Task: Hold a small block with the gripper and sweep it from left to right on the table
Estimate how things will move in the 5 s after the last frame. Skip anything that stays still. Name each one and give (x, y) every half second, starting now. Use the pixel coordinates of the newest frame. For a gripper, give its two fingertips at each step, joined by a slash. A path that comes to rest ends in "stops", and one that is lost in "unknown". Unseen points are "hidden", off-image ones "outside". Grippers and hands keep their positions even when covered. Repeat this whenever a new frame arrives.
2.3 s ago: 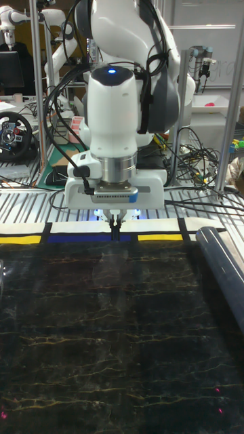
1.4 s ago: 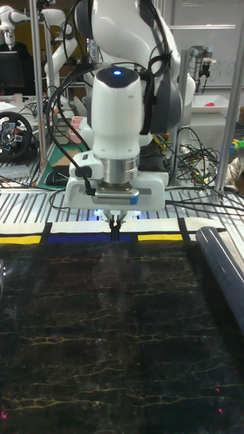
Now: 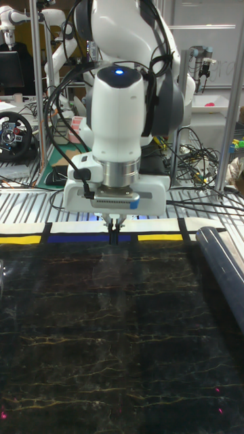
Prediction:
robot gripper: (111, 244)/(116, 244) (110, 250)/(115, 250) (109, 257)/(114, 257) (108, 263)/(112, 263) (100, 268)/(105, 268) (88, 269)/(93, 269) (76, 270)/(81, 270) (65, 272)/(70, 272) (59, 273)/(64, 273) (53, 275)/(58, 274) (49, 276)/(54, 275)

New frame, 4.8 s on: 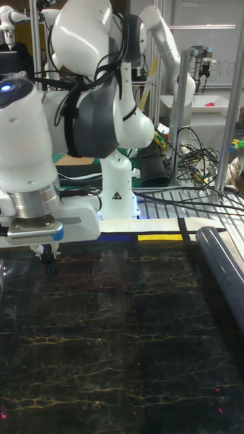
robot gripper: (49, 275)/(55, 275) (48, 277)/(53, 276) (48, 279)/(54, 278) (48, 281)/(54, 281) (48, 283)/(54, 282) (48, 284)/(54, 283) (39, 284)/(44, 283) (23, 284)/(29, 283) outside outside outside

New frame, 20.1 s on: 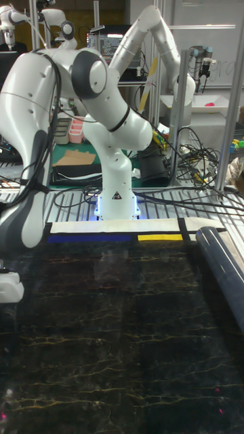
small wooden block: hidden (1, 320) (1, 322) (1, 323) (0, 324) (12, 317) (16, 314) stops
robot gripper: outside (0, 319)/(5, 318) (0, 320)/(4, 319) (0, 321)/(3, 320) (0, 322)/(2, 321) (7, 316)/(17, 316) (9, 315)/(23, 314) stops

